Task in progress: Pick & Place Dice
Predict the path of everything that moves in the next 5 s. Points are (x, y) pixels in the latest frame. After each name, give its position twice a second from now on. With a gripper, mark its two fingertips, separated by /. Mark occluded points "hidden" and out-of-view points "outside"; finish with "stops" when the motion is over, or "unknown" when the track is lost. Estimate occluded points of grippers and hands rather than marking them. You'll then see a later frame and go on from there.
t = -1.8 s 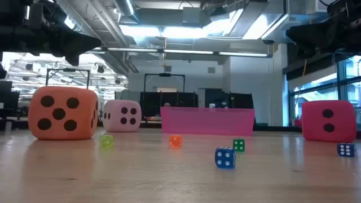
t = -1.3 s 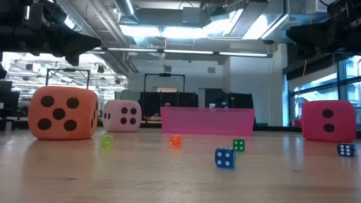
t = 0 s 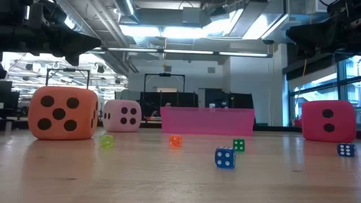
robot's left gripper: (101, 50)/(101, 50) (101, 50)/(101, 50) (101, 50)/(101, 50) (102, 44)/(102, 44) (103, 40)/(102, 40) (106, 38)/(106, 33) (107, 58)/(114, 55) (108, 68)/(116, 63) (113, 78)/(123, 75) (116, 95)/(126, 92) (118, 101)/(127, 99)
robot's right gripper: (289, 30)/(286, 33) (289, 30)/(286, 33) (289, 29)/(286, 33) (281, 39)/(279, 41) (279, 42)/(277, 48) (279, 35)/(278, 42) stops

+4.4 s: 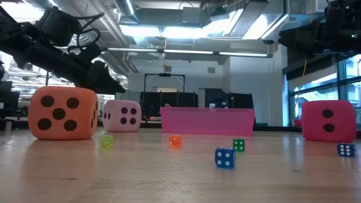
robot's left gripper: (115, 94)/(125, 91) (118, 98)/(128, 96) (119, 101)/(129, 99) (120, 100)/(130, 98) (118, 104)/(129, 101) (120, 97)/(131, 96) (118, 103)/(129, 100) (121, 96)/(132, 96) (121, 95)/(132, 97) (120, 95)/(131, 96) (125, 90)/(138, 88)
robot's right gripper: (279, 35)/(278, 41) (279, 35)/(278, 41) (279, 35)/(277, 41) (279, 35)/(277, 41) (279, 35)/(277, 41) (279, 35)/(277, 41) (278, 38)/(277, 44) (278, 38)/(277, 44) (278, 42)/(276, 48) stops

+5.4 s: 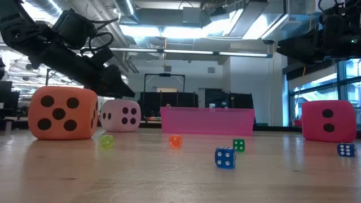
robot's left gripper: (122, 97)/(135, 95) (118, 100)/(132, 100) (119, 99)/(132, 99) (121, 96)/(133, 97) (119, 102)/(130, 104) (119, 103)/(130, 105) (123, 99)/(133, 100) (122, 101)/(131, 103) (123, 99)/(133, 100) (125, 102)/(133, 100) (121, 111)/(128, 109)

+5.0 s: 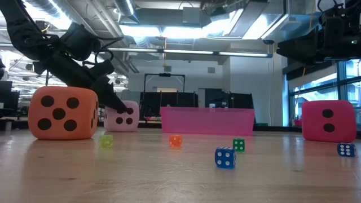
light pink foam die: (121, 116) (121, 116) (123, 114) (133, 104) (156, 73) (192, 70) (214, 95) (216, 102) (217, 102) (216, 103) (209, 112)
robot's left gripper: (121, 111)/(128, 109) (122, 111)/(129, 107) (122, 110)/(129, 108) (133, 97)/(140, 94) (152, 67)/(159, 64) (189, 66)/(195, 62) (211, 91)/(219, 90) (212, 96)/(218, 95) (213, 93)/(220, 92) (212, 95)/(219, 93) (206, 97)/(216, 96)
robot's right gripper: (277, 46)/(276, 52) (277, 46)/(276, 52) (277, 46)/(276, 52) (277, 46)/(276, 52) (277, 52)/(276, 58) (278, 46)/(275, 55) (270, 60)/(269, 67) (253, 50)/(253, 50) (222, 74)/(222, 74) (210, 90)/(210, 90) (210, 91)/(211, 91)

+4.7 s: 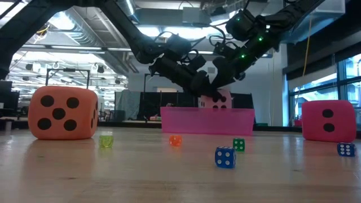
light pink foam die: (215, 104) (206, 117) stops
robot's left gripper: (211, 96)/(218, 95) (204, 97)/(215, 97) (199, 92)/(208, 92) (163, 60)/(171, 59) (136, 61)/(144, 58) (129, 64)/(136, 60) stops
robot's right gripper: (210, 90)/(210, 90) (212, 92)/(212, 92) (215, 94)/(215, 94) (218, 88)/(219, 88) (261, 81)/(261, 82) (292, 96)/(296, 96) (293, 96)/(296, 97) (293, 96)/(296, 97) (290, 96)/(295, 97) (285, 94)/(291, 97) (284, 94)/(291, 97)

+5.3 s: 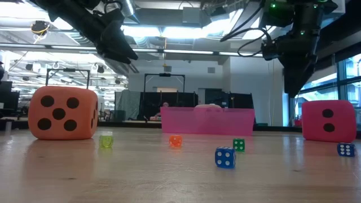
robot's left gripper: (130, 63)/(137, 58) (130, 63)/(137, 58) (129, 63)/(137, 58) (128, 65)/(135, 60) (122, 82)/(126, 82) (123, 78)/(124, 78) (124, 76)/(125, 75) stops
robot's right gripper: (288, 93)/(292, 98) (287, 93)/(291, 98) (285, 93)/(290, 97) (286, 92)/(291, 98) (286, 92)/(291, 98) (287, 93)/(290, 97) (296, 89)/(299, 95) (312, 89)/(312, 94) (317, 94)/(315, 96) (331, 104)/(323, 108) (320, 93)/(311, 96)

